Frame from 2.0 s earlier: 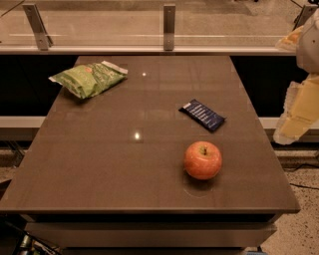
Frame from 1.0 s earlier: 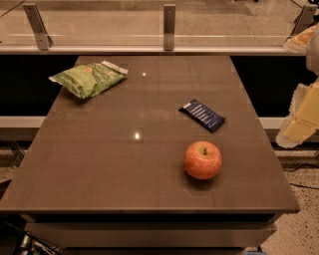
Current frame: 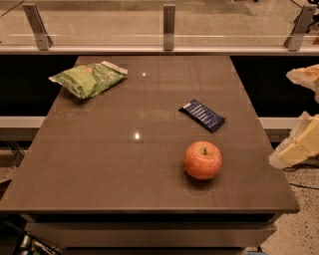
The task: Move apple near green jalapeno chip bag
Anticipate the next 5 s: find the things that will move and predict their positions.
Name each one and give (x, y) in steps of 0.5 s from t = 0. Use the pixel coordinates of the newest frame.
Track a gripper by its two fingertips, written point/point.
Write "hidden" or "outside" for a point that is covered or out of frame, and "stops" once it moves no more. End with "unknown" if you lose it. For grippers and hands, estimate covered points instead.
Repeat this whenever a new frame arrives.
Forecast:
red apple: (203, 160) (203, 160) (203, 160) (203, 160) (203, 160) (203, 160) (203, 160) (203, 158) (204, 151) stops
robot gripper: (288, 75)/(273, 161) (285, 87)/(265, 169) (276, 97)/(251, 175) (274, 97)/(248, 175) (268, 102)/(242, 179) (256, 110)/(230, 184) (238, 119)/(213, 188) (224, 125)/(202, 182) (208, 135)/(193, 167) stops

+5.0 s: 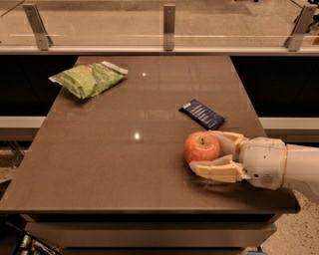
red apple: (202, 149) (199, 144) (193, 130) (185, 113) (178, 95) (170, 79) (161, 65) (154, 63) (148, 64) (147, 70) (143, 77)
robot gripper: (206, 133)/(191, 166) (203, 128)/(188, 160) (196, 114)/(182, 145) (190, 97)/(174, 127) (183, 81)/(167, 110) (176, 65)/(159, 93) (168, 52)/(152, 78) (161, 51)/(144, 75) (155, 53)/(139, 75) (152, 60)/(138, 80) (149, 67)/(135, 87)

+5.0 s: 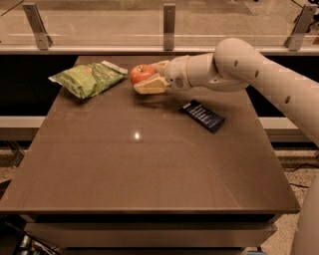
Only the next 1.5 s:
red apple: (143, 77) (138, 79) (135, 80) (133, 80)
robot gripper: (149, 67)/(135, 87) (144, 68)/(131, 89) (140, 69)/(127, 90) (138, 69)/(126, 90)

